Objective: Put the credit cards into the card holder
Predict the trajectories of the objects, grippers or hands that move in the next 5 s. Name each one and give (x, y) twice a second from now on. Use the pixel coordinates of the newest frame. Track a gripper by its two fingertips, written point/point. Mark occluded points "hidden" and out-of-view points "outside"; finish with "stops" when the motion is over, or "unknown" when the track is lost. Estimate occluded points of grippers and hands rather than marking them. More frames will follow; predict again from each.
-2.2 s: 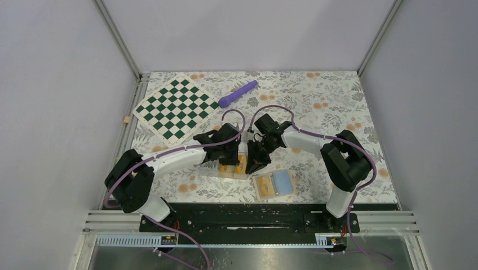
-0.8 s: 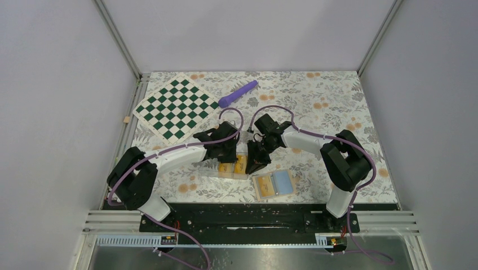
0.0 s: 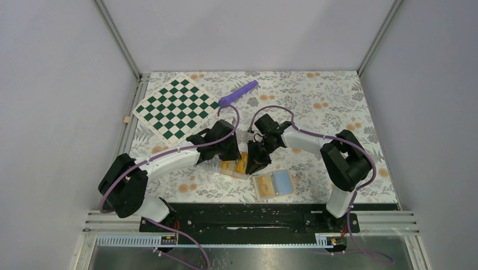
clear plastic card box: (228, 165) (228, 165) (229, 166) (229, 166) (230, 167) (230, 167) (230, 167) (232, 167) (238, 171) stops
orange credit card: (242, 163) (243, 165) (243, 166) (244, 166) (246, 168) (246, 168) (247, 168) (249, 169) (253, 174) stops
robot's left gripper: (241, 158)/(241, 158) (242, 160)/(243, 160) (246, 160)/(249, 160) (248, 160)/(249, 160) (245, 163)/(247, 163) (245, 163)/(248, 163) (249, 162)/(251, 162) (250, 162)/(253, 162) (250, 167)/(253, 167) stops
robot's right gripper: (247, 173)/(249, 173) (248, 175)/(250, 175) (248, 175)/(250, 176) (249, 175)/(252, 175) (251, 177)/(254, 177) (251, 177)/(254, 177) (251, 177)/(254, 177) (252, 177)/(255, 177) (251, 164)/(254, 165) (258, 162)/(261, 163) (263, 173)/(269, 175)

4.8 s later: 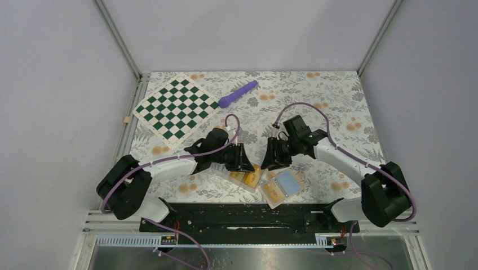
clear plastic card box: (238, 172) (238, 174) (239, 174) (240, 174) (242, 174) (242, 174) (241, 174) (242, 174) (244, 170) (248, 165) (260, 154)
orange credit card: (253, 175) (253, 177) (252, 177) (252, 170) (252, 162) (255, 157) (260, 159) (272, 164) (277, 166) (278, 166) (283, 171)
robot's left gripper: (251, 170)/(254, 170) (256, 173)/(260, 172) (254, 178)/(257, 177) (250, 173)/(251, 173) (247, 161)/(248, 161) (252, 157)/(252, 157) (249, 164)/(253, 163) (237, 169)/(249, 174) (241, 181)/(248, 186) (232, 178)/(240, 183) (248, 168)/(259, 172)
robot's right gripper: (262, 168)/(268, 169) (260, 173)/(266, 175) (260, 173)/(266, 175) (260, 166)/(269, 169) (258, 159)/(263, 161) (257, 156)/(258, 157) (258, 160)/(258, 160) (274, 162)/(274, 162) (277, 165)/(277, 165) (278, 165)/(278, 165) (283, 170)/(283, 170)

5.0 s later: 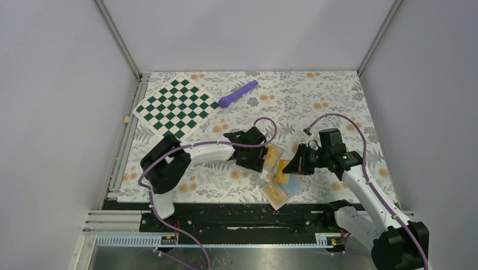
clear plastic card box: (261, 153) (269, 141) stops
orange credit card: (284, 172) (292, 178) (300, 188) (298, 189) (290, 183) (287, 180) (289, 179) (291, 179) (292, 178) (288, 177) (284, 176)
beige card holder with blue sleeves: (282, 189) (282, 189) (282, 189) (280, 191) (275, 193) (270, 191) (270, 191) (270, 192) (267, 189) (263, 188) (266, 192)
robot's left gripper: (249, 167)/(261, 171) (264, 158)/(278, 159) (264, 177)/(276, 176) (266, 189)/(275, 187) (264, 200)/(274, 198) (259, 175)/(273, 182) (256, 164)/(269, 172) (271, 164)/(277, 168) (270, 166)/(270, 166) (244, 160)/(244, 160) (244, 177)/(244, 177)
robot's right gripper: (284, 171)/(284, 171) (292, 176)/(292, 176) (304, 189)/(304, 189) (301, 188)/(301, 188) (285, 181)/(285, 181) (288, 177)/(288, 177) (292, 177)/(292, 177) (294, 178)/(294, 178) (293, 179)/(293, 179) (289, 176)/(289, 176) (284, 174)/(284, 174)

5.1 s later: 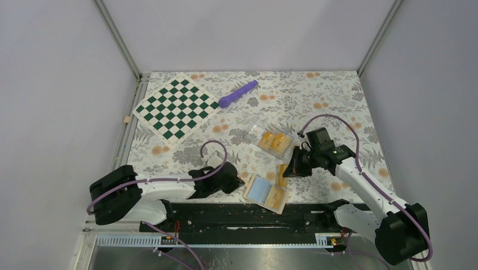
orange credit card: (283, 175) (283, 176) (283, 176) (284, 177) (283, 177) (281, 178) (278, 180) (275, 180) (274, 185) (274, 188) (274, 190)
beige card holder with blue sleeves: (267, 194) (268, 194) (269, 194) (270, 194) (266, 191) (264, 185) (272, 184) (273, 184) (275, 186) (276, 190) (277, 191)
robot's left gripper: (243, 182)/(243, 182) (241, 181)/(254, 172) (245, 173)/(262, 177) (245, 175)/(257, 180) (249, 180)/(250, 180) (238, 179)/(238, 178) (249, 184)/(249, 183) (249, 184)/(249, 183) (251, 183)/(251, 183) (254, 182)/(254, 182) (255, 182)/(256, 182)
robot's right gripper: (284, 175)/(284, 175) (283, 175)/(283, 175) (284, 175)/(284, 175) (284, 176)/(284, 176) (284, 177)/(284, 177) (281, 177)/(281, 177) (278, 178)/(278, 178) (275, 177)/(275, 177) (274, 185)/(274, 185) (274, 188)/(274, 188) (273, 191)/(278, 193)

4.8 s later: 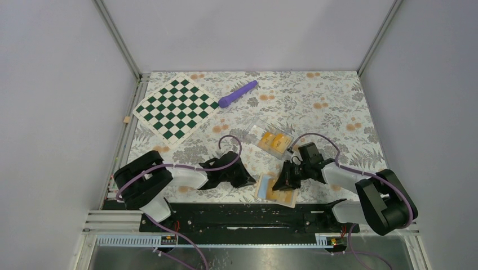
orange credit card: (273, 189) (276, 191) (272, 189) (267, 188) (262, 188) (264, 186) (264, 183) hidden hidden hidden hidden
beige card holder with blue sleeves: (276, 191) (279, 191) (280, 191) (275, 189) (271, 189) (267, 187) stops
robot's left gripper: (255, 182)/(255, 182) (256, 183)/(256, 183) (256, 184)/(257, 184) (252, 183)/(252, 183) (247, 187)/(248, 186) (248, 187)/(249, 187) (253, 187)/(254, 187) (251, 187)/(252, 187) (250, 183)/(259, 182) (242, 188)/(247, 187) (240, 187)/(245, 185)
robot's right gripper: (273, 189)/(274, 189) (273, 189)/(283, 192) (268, 190)/(278, 192) (269, 187)/(283, 189) (284, 189)/(296, 192) (277, 187)/(285, 192) (271, 181)/(277, 185) (262, 187)/(269, 189) (263, 189)/(268, 190) (265, 190)/(266, 190) (267, 191)/(267, 191)

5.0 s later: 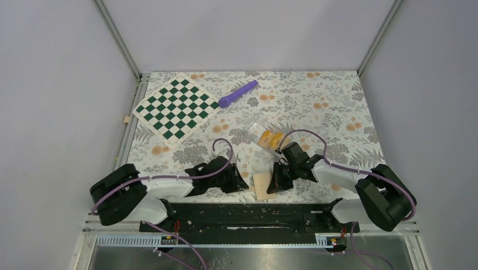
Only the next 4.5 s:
robot's left gripper: (244, 188)/(248, 187) (259, 184)/(263, 182) (262, 186)/(266, 185) (266, 187)/(267, 186) (266, 188)/(266, 188) (266, 190)/(267, 190) (266, 190)/(267, 190) (264, 191)/(265, 190) (265, 186)/(267, 185) (258, 183)/(258, 183)
robot's right gripper: (268, 192)/(268, 192) (269, 190)/(269, 190) (270, 191)/(270, 191) (269, 189)/(272, 189) (270, 186)/(274, 187) (266, 183)/(270, 183) (268, 183)/(268, 183) (267, 181)/(267, 181) (269, 183)/(269, 183) (267, 185)/(270, 185)

